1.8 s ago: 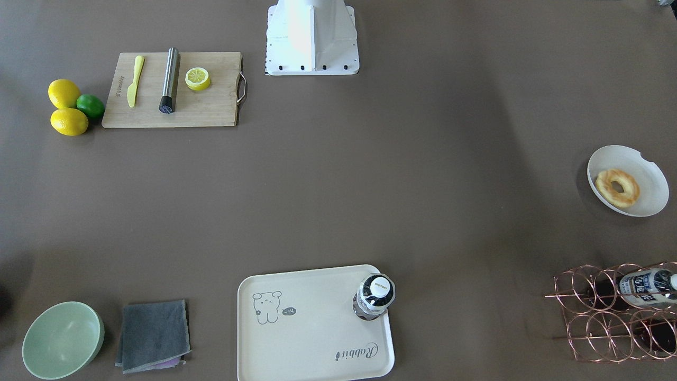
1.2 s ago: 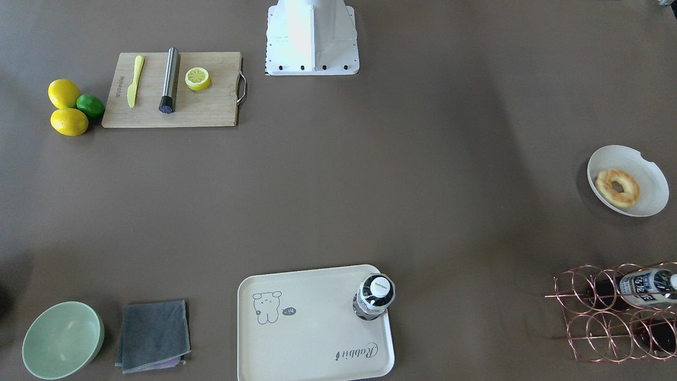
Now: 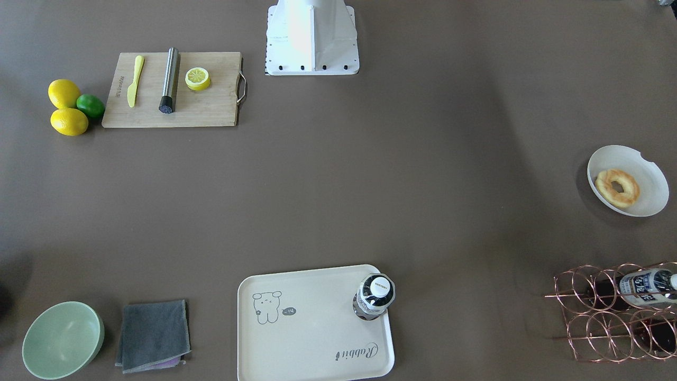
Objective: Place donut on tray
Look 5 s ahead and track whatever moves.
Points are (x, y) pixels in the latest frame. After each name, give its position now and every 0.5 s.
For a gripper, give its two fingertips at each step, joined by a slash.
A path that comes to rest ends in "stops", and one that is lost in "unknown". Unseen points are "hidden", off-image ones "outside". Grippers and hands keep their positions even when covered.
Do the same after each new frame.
white plate: (627, 181) (627, 181) (627, 181) (627, 181) (627, 181) (627, 181) (628, 182) (628, 183) (628, 184) (617, 186) (606, 188)
golden donut: (618, 187) (618, 187) (618, 187) (618, 187) (618, 187) (618, 187) (618, 188) (618, 189) (619, 190) (608, 194) (597, 197)
robot's left gripper: outside outside outside/(675, 154) outside/(660, 166) outside/(656, 173) outside/(657, 175) outside/(655, 182) (673, 187)/(655, 185) (663, 187)/(658, 187) (653, 186)/(652, 186) (643, 188)/(642, 188)

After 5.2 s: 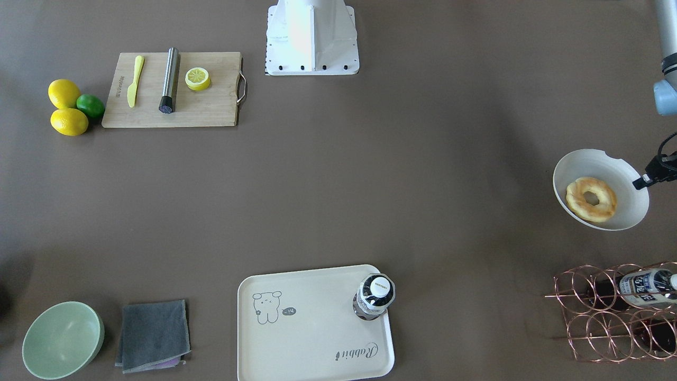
white plate: (601, 189) (532, 186) (447, 174) (353, 157) (269, 143) (246, 142) (228, 141) stops
golden donut: (591, 199) (525, 196) (443, 185) (352, 169) (270, 155) (248, 154) (230, 152) stops
robot's left gripper: (635, 186)/(634, 186) (576, 177)/(575, 177) (480, 171)/(479, 171) (360, 144)/(359, 144) (305, 129)/(304, 129) (274, 126)/(273, 126) stops
robot's right gripper: outside outside (89, 165)/(56, 165) (171, 159)/(140, 158) (191, 149)/(159, 149) (199, 140)/(168, 140) (193, 134)/(164, 135) (190, 134)/(178, 134) (189, 134)/(182, 134) stops

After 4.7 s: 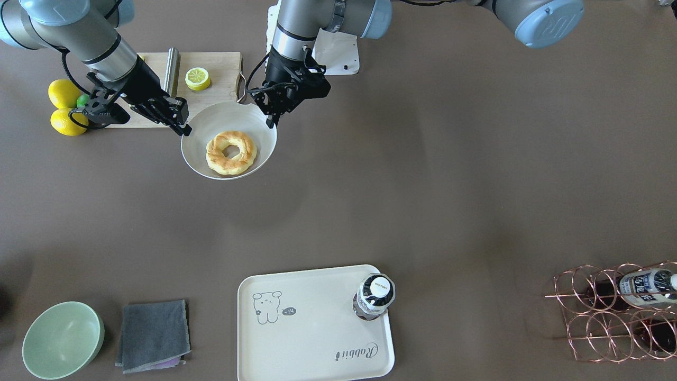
white plate: (228, 141) (230, 141) (231, 142) (232, 143) (234, 151) (247, 206) (260, 260) (276, 300) (293, 339) stops
golden donut: (231, 152) (232, 152) (233, 153) (234, 155) (237, 165) (247, 220) (256, 275) (271, 317) (286, 357) stops
robot's left gripper: (273, 125)/(271, 125) (273, 125)/(272, 125) (273, 125)/(271, 125) (288, 120)/(273, 122) (328, 109)/(294, 107) (373, 114)/(339, 111) (394, 121)/(362, 118) (396, 122)/(364, 119) (398, 124)/(365, 121) (398, 125)/(365, 123) (404, 127)/(372, 124)
robot's right gripper: (190, 134)/(184, 133) (192, 134)/(187, 134) (193, 134)/(192, 134) (194, 133)/(194, 133) (196, 134)/(195, 134) (203, 158)/(202, 158) (231, 228)/(230, 228) (257, 279)/(256, 278) (267, 303)/(267, 302) (276, 307)/(260, 292) (257, 288)/(228, 266)

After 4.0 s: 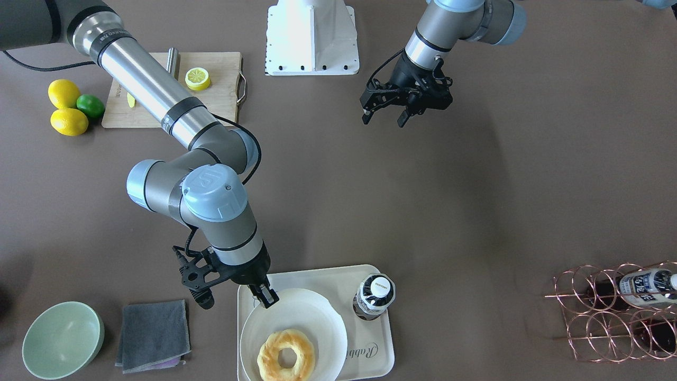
robot's left gripper: (398, 124)/(365, 121) (398, 125)/(365, 123) (405, 127)/(372, 124) (488, 142)/(453, 137) (612, 157)/(574, 146) outside/(654, 150) outside outside outside stops
robot's right gripper: (267, 303)/(267, 302) (276, 307)/(260, 292) (256, 288)/(228, 266) (168, 269)/(136, 254) (36, 247)/outside outside outside outside outside outside outside

